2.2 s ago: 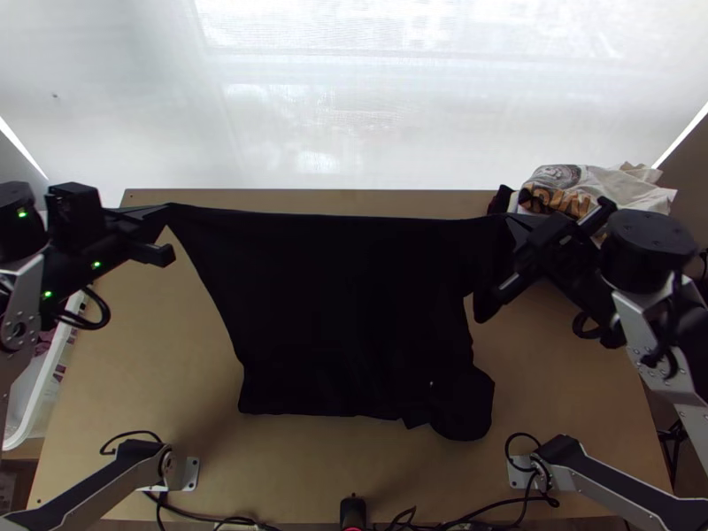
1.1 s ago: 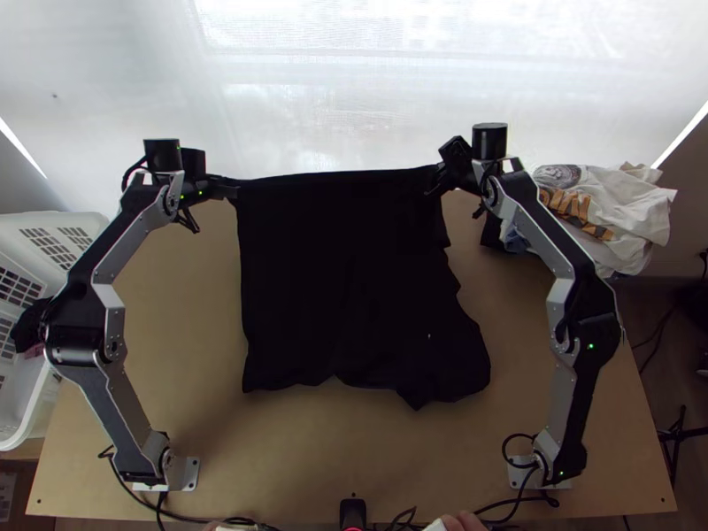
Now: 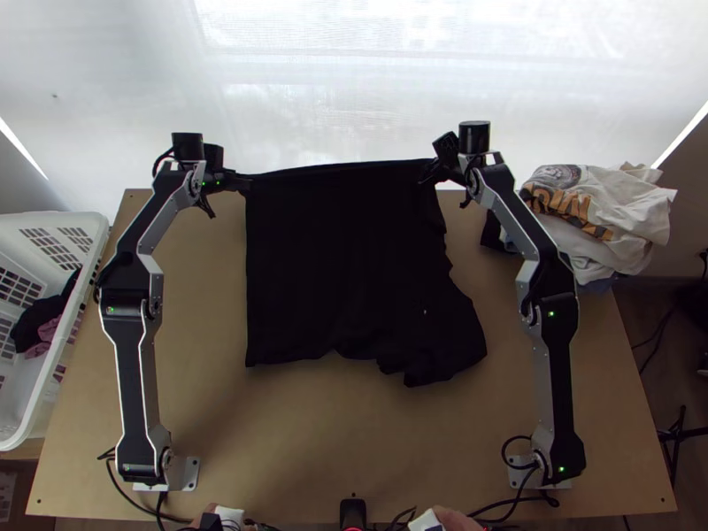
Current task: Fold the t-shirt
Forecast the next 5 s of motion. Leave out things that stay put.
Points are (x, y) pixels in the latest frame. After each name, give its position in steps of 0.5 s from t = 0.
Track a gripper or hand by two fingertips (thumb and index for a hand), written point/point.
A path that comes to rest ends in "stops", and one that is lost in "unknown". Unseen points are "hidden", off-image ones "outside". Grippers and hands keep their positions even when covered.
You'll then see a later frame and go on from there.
black t-shirt: (353, 265) (353, 277) (353, 281) (353, 281) (353, 281) (353, 281) (350, 283) (336, 295) (310, 315) (300, 321) (300, 321)
robot's left gripper: (232, 175)/(232, 175) (238, 186)/(252, 189) (244, 229)/(261, 233) (242, 311)/(258, 319) (239, 353)/(255, 364) (251, 363)/(257, 367) (244, 367)/(244, 367) (204, 385)/(204, 385) (165, 409)/(165, 409) (152, 386)/(168, 396) (182, 292)/(205, 298)
robot's right gripper: (438, 156)/(438, 156) (411, 181)/(438, 160) (419, 174)/(452, 153) (433, 174)/(469, 152) (440, 178)/(477, 156) (442, 183)/(479, 160) (443, 189)/(481, 166) (443, 195)/(481, 170) (442, 195)/(480, 169) (436, 211)/(472, 184) (415, 218)/(447, 191)

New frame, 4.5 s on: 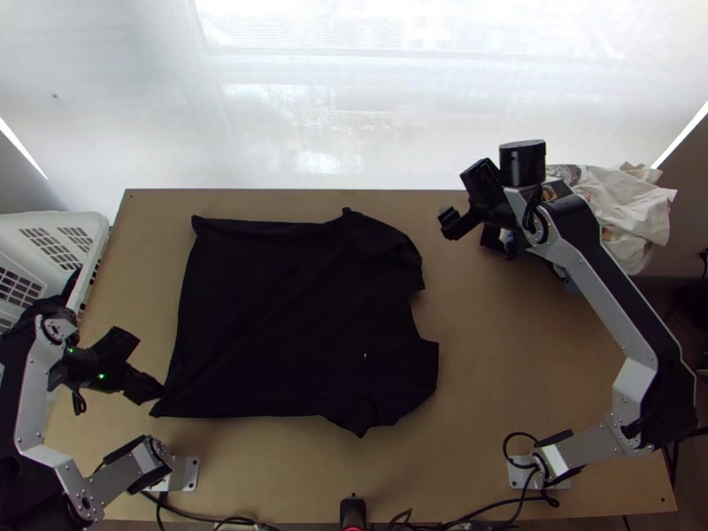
black t-shirt: (300, 321) (300, 321) (300, 321) (300, 321) (300, 321) (300, 321) (300, 321) (300, 320) (303, 317) (312, 298) (316, 292)
robot's left gripper: (152, 386)/(168, 396) (182, 292)/(205, 298) (192, 231)/(219, 234) (188, 219)/(213, 221) (200, 222)/(200, 222) (202, 220)/(202, 220) (204, 222)/(204, 222) (207, 223)/(207, 223) (209, 213)/(209, 213) (202, 192)/(202, 192) (203, 180)/(203, 180)
robot's right gripper: (436, 211)/(472, 184) (415, 218)/(447, 191) (402, 218)/(432, 191) (391, 219)/(420, 193) (379, 221)/(406, 194) (355, 237)/(376, 212) (350, 251)/(369, 227) (362, 241)/(364, 239) (384, 217)/(384, 217) (414, 188)/(414, 188) (414, 176)/(414, 176)

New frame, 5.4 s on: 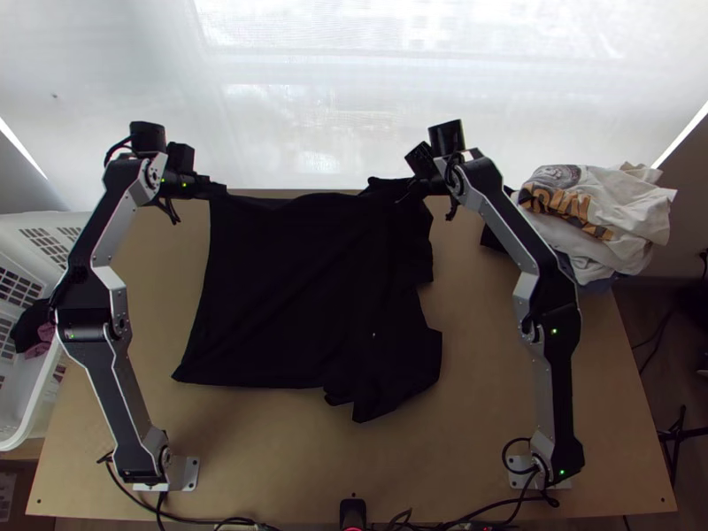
black t-shirt: (316, 294) (315, 299) (315, 304) (314, 312) (313, 316) stops
robot's left gripper: (215, 188)/(215, 188) (208, 200)/(208, 200) (208, 215)/(208, 215) (204, 238)/(204, 238) (201, 256)/(201, 256) (200, 269)/(200, 269) (203, 280)/(203, 280) (203, 288)/(203, 288) (185, 296)/(210, 303) (176, 354)/(199, 365) (186, 374)/(201, 381)
robot's right gripper: (410, 181)/(410, 181) (412, 201)/(412, 201) (414, 220)/(414, 220) (415, 242)/(415, 242) (420, 260)/(420, 260) (418, 280)/(418, 280) (415, 295)/(415, 295) (414, 303)/(414, 303) (406, 304)/(430, 275) (421, 298)/(449, 268) (416, 318)/(441, 283)

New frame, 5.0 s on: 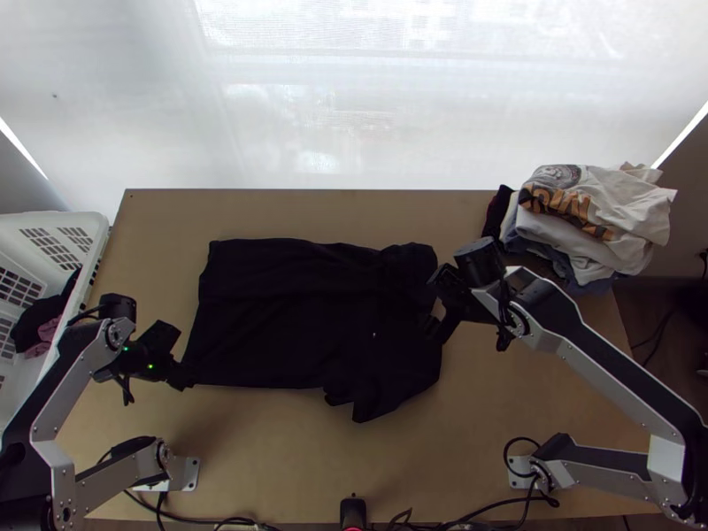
black t-shirt: (313, 320) (313, 320) (314, 319) (315, 317) (315, 317) (315, 317) (315, 314) (317, 307) (317, 301) (316, 293) (319, 287)
robot's left gripper: (186, 374)/(201, 381) (187, 374)/(195, 377) (186, 366)/(186, 366) (185, 355)/(185, 355) (186, 353)/(186, 353) (186, 351)/(186, 351) (183, 349)/(183, 349) (178, 342)/(178, 342) (176, 323)/(176, 323) (186, 288)/(186, 288) (190, 262)/(190, 262)
robot's right gripper: (416, 318)/(441, 283) (408, 331)/(430, 293) (381, 393)/(390, 347) (348, 419)/(352, 374) (349, 409)/(350, 393) (358, 396)/(358, 395) (363, 372)/(363, 372) (373, 332)/(373, 332) (382, 298)/(382, 298) (390, 269)/(390, 269) (397, 247)/(397, 247)

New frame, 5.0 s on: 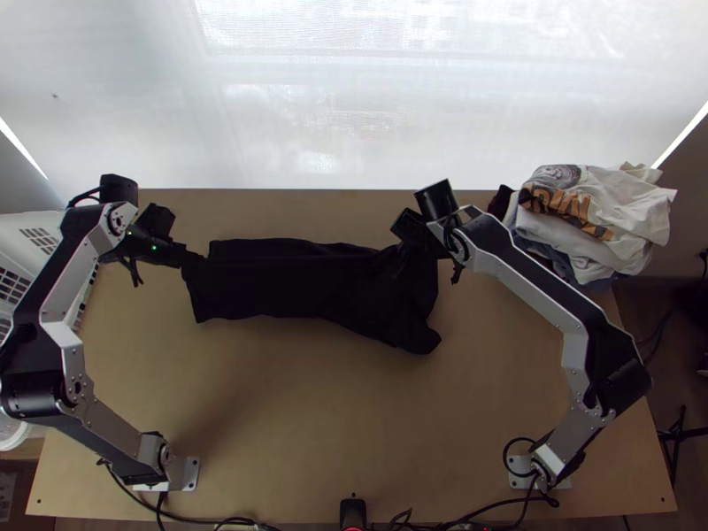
black t-shirt: (319, 287) (321, 281) (323, 279) stops
hand on the right: outside outside outside outside (420, 529)/(435, 525) (407, 528)/(422, 522) (399, 526)/(419, 518) outside outside outside outside
robot's left gripper: (190, 262)/(190, 262) (198, 249)/(198, 249) (202, 249)/(202, 249) (206, 244)/(206, 244) (211, 245)/(211, 245) (214, 248)/(214, 248) (212, 249)/(212, 249) (211, 250)/(211, 250) (193, 244)/(221, 249) (191, 259)/(219, 260) (199, 268)/(229, 269)
robot's right gripper: (397, 247)/(397, 247) (396, 230)/(396, 230) (390, 214)/(390, 214) (397, 220)/(397, 220) (399, 227)/(399, 227) (385, 220)/(385, 220) (377, 207)/(377, 207) (376, 211)/(377, 210) (386, 213)/(407, 192) (368, 238)/(391, 209) (359, 272)/(379, 243)

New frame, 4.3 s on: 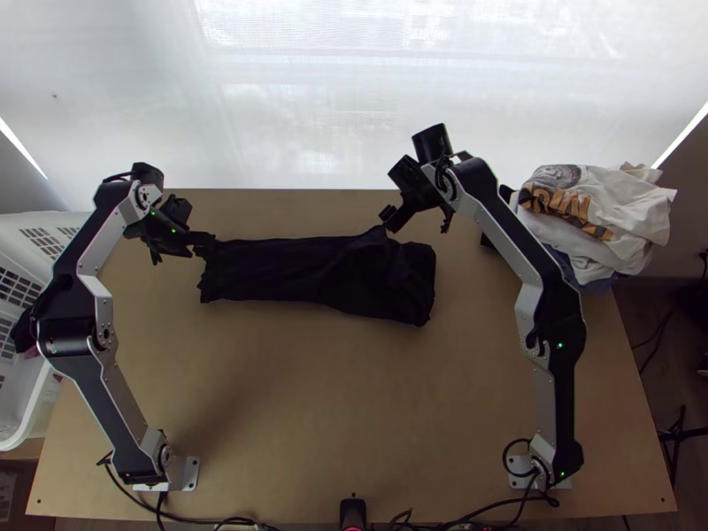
black t-shirt: (324, 274) (324, 274) (324, 274) (324, 274) (333, 272) (342, 270) (351, 269) (360, 271) (368, 273) (374, 275) (377, 278)
robot's left gripper: (190, 256)/(217, 258) (194, 265)/(224, 265) (211, 270)/(230, 270) (227, 267)/(229, 267) (236, 248)/(238, 248) (273, 226)/(275, 226) (320, 230)/(321, 230) (346, 223)/(348, 224) (384, 241)/(385, 241) (408, 257)/(409, 258) (406, 252)/(429, 262)
robot's right gripper: (380, 216)/(405, 190) (360, 265)/(381, 236) (360, 276)/(380, 248) (364, 284)/(384, 258) (364, 288)/(383, 262) (365, 293)/(384, 267) (366, 288)/(385, 261) (390, 247)/(415, 220) (433, 245)/(463, 220) (449, 255)/(480, 232) (446, 268)/(477, 244)

